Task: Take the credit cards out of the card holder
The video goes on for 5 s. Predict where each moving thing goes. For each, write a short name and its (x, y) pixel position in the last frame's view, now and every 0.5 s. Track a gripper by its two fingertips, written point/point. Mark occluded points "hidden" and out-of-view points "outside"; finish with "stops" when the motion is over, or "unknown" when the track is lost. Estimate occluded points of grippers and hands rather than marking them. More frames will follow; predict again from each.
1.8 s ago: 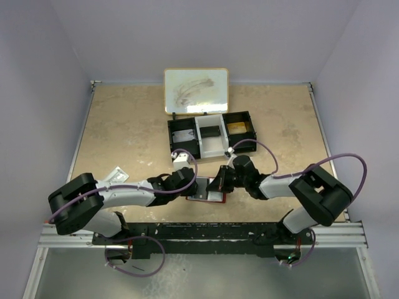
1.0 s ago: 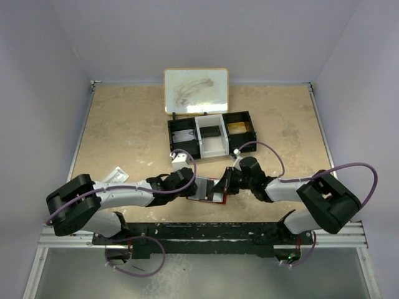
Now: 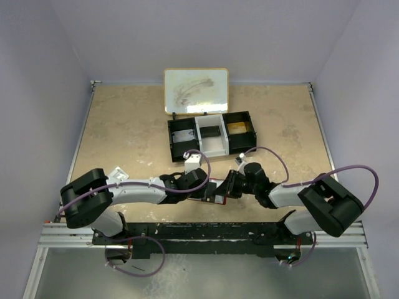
black credit card: (209, 190) (209, 191) (208, 191) (208, 191) (208, 191) (207, 191) (207, 191) (208, 192) (208, 192) (208, 189) (216, 179)
robot's right gripper: (214, 191)/(215, 192) (213, 189)/(216, 191) (212, 190)/(217, 192) (214, 192)/(218, 193) (210, 193)/(213, 193) (210, 193)/(211, 194) (210, 193)/(210, 193) (211, 195)/(211, 195) (210, 195)/(210, 196) (210, 191)/(210, 191) (219, 181)/(219, 181)

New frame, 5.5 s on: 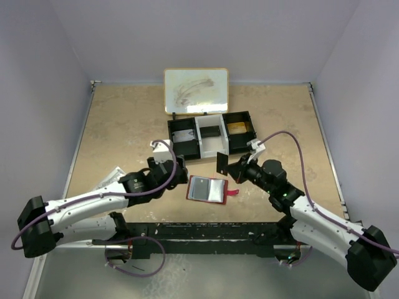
black credit card: (222, 163) hidden hidden hidden hidden hidden hidden (213, 131) stops
robot's left gripper: (168, 171)/(186, 170) (132, 158)/(152, 154) (117, 154)/(138, 148) (117, 155)/(138, 149) stops
robot's right gripper: (224, 166)/(224, 166) (219, 136)/(219, 136) (219, 131)/(219, 131) (215, 126)/(215, 126) (215, 127)/(215, 127) (216, 128)/(216, 127) (215, 132)/(216, 128) (213, 122)/(216, 116) (213, 131)/(223, 127) (196, 171)/(209, 169) (194, 177)/(208, 176)

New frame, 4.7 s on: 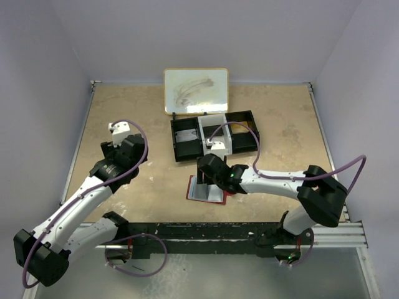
red card holder: (207, 190) (207, 190) (206, 190) (206, 190) (204, 191) (202, 192) (201, 193) (199, 194) (198, 196) (195, 199) (195, 199)
dark grey credit card: (200, 189) (200, 189) (200, 189) (200, 189) (198, 190) (196, 191) (194, 192) (193, 194) (192, 196) (189, 199) (188, 199)
robot's left gripper: (115, 156)/(136, 151) (115, 156)/(136, 151) (115, 156)/(136, 151) (115, 156)/(136, 151) (115, 157)/(136, 151) (115, 157)/(136, 152) (116, 157)/(136, 152) (116, 157)/(136, 152) (116, 157)/(136, 152) (116, 158)/(137, 153) (155, 172)/(168, 168)
robot's right gripper: (198, 175)/(212, 174) (193, 179)/(207, 178) (195, 183)/(209, 182) (193, 184)/(207, 182) (193, 184)/(206, 182) (190, 184)/(200, 183) (188, 186)/(201, 184) (186, 186)/(201, 182) (186, 187)/(199, 184) (182, 189)/(194, 187) (181, 189)/(193, 187)

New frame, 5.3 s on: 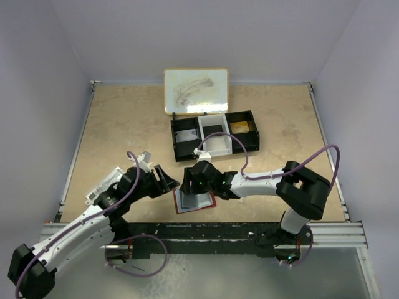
robot's left gripper: (170, 188)/(179, 184) (180, 193)/(185, 191) (177, 193)/(182, 191) (180, 198)/(184, 197) (183, 199)/(187, 198) (187, 199)/(188, 198) (191, 198)/(195, 197) (204, 200)/(210, 200) (192, 191)/(200, 190) (174, 192)/(183, 191) (171, 192)/(180, 190)
robot's right gripper: (181, 189)/(193, 187) (181, 189)/(193, 187) (182, 189)/(193, 187) (182, 189)/(193, 187) (182, 189)/(193, 187) (181, 189)/(193, 188) (188, 178)/(203, 177) (207, 177)/(222, 178) (203, 182)/(214, 182) (193, 193)/(199, 192) (188, 199)/(194, 198)

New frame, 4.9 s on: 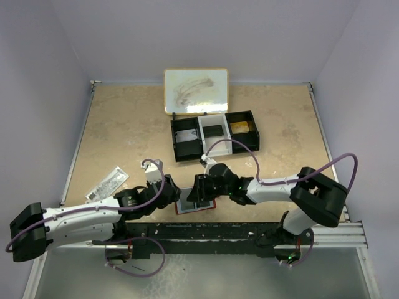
robot's left gripper: (171, 192)/(180, 190) (176, 193)/(184, 192) (180, 197)/(185, 196) (181, 197)/(185, 196) (181, 197)/(185, 197) (181, 197)/(185, 197) (181, 197)/(184, 197) (181, 197)/(184, 197) (183, 195)/(188, 194) (184, 195)/(188, 195) (181, 196)/(185, 196)
robot's right gripper: (188, 199)/(193, 197) (189, 199)/(194, 199) (191, 199)/(194, 199) (192, 198)/(194, 199) (194, 198)/(195, 198) (194, 199)/(195, 199) (194, 199)/(194, 199) (197, 197)/(197, 197) stops

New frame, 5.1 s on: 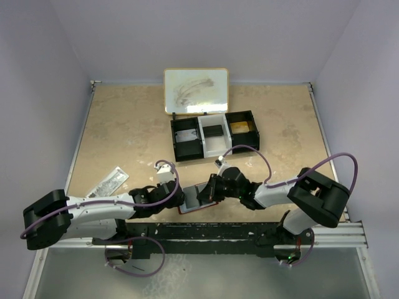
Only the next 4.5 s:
dark grey credit card: (191, 197) (192, 197) (194, 196) (195, 195) (197, 194) (198, 194) stops
robot's left gripper: (182, 196)/(185, 196) (183, 196)/(185, 195) (185, 195)/(186, 195) (186, 194)/(187, 194) (186, 194)/(187, 194) (186, 194)/(187, 194) (186, 194)/(187, 194) (187, 194)/(191, 194) (194, 196)/(196, 196) (191, 198)/(192, 198)
robot's right gripper: (197, 196)/(197, 196) (196, 196)/(197, 196) (200, 194)/(200, 194) (200, 192)/(200, 192) (201, 194)/(201, 194) (204, 193)/(204, 193) (206, 193)/(206, 193) (205, 194)/(205, 194) (204, 195)/(204, 195) (201, 193)/(202, 193)

